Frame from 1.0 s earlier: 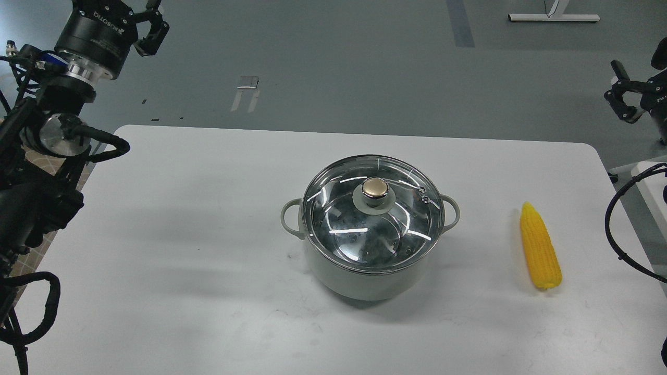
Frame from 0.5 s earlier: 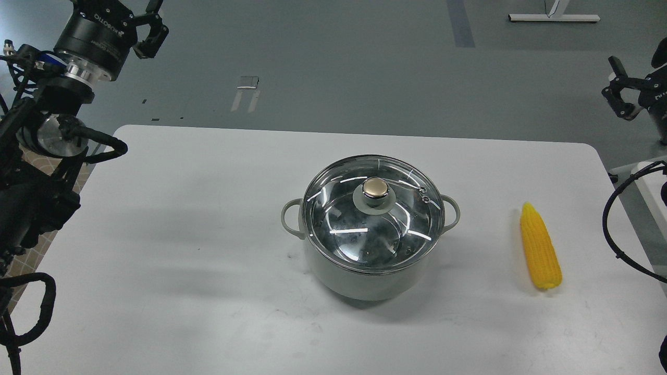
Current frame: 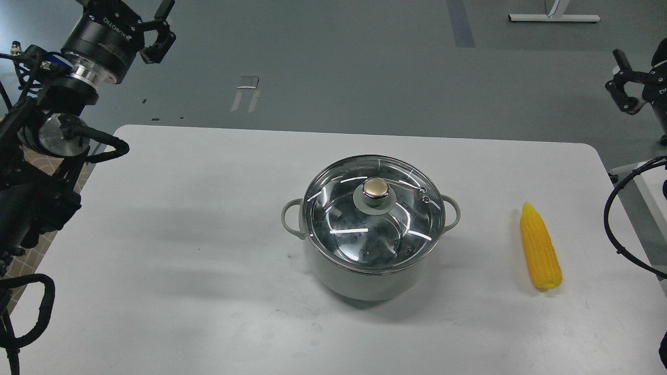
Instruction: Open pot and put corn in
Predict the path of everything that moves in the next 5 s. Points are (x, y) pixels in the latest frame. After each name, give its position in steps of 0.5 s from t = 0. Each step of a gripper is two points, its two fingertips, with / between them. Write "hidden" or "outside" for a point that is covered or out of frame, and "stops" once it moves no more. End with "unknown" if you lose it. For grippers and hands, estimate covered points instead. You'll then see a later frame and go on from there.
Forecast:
glass pot lid: (372, 213) (372, 213) (372, 213) (372, 213) (372, 213) (372, 213) (379, 205) (286, 152) (172, 191) (154, 222) (160, 229)
robot's left gripper: outside outside/(203, 15) (351, 126)/(321, 98) (400, 181)/(376, 151) (393, 191)/(373, 168) (391, 197)/(375, 179) (395, 189)/(381, 175) (314, 127)/(299, 113) (175, 161)/(158, 155) (161, 200)/(144, 196) (167, 206)/(145, 202)
robot's right gripper: outside/(623, 48) outside/(613, 68) outside/(622, 73) outside/(630, 74) outside/(630, 76) outside/(628, 80) outside/(627, 80) outside/(627, 82) outside/(623, 87) outside/(620, 89) outside/(616, 96)

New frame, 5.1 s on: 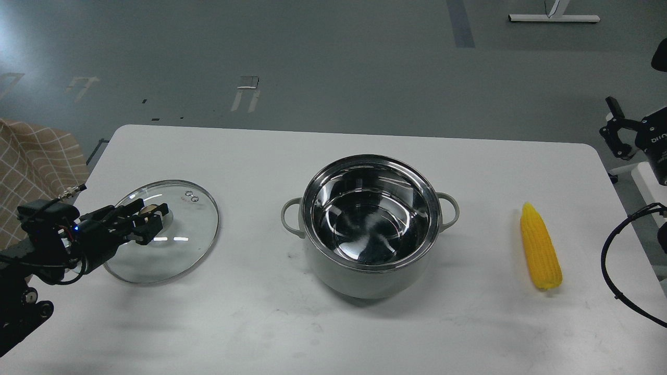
yellow corn cob: (540, 248) (540, 248) (540, 248) (540, 248) (540, 247) (534, 229) (487, 126) (375, 186) (370, 203) (371, 228) (380, 224)
robot's left gripper: (167, 207)/(144, 203) (158, 152)/(131, 154) outside/(121, 1) outside outside outside outside outside outside stops
robot's right gripper: outside/(615, 98) outside/(639, 102) outside (522, 207)/(561, 214) (522, 245)/(549, 248) (537, 231)/(537, 231) (481, 119)/(481, 119) (361, 196)/(365, 195) (350, 210)/(387, 200) (358, 190)/(394, 182) outside

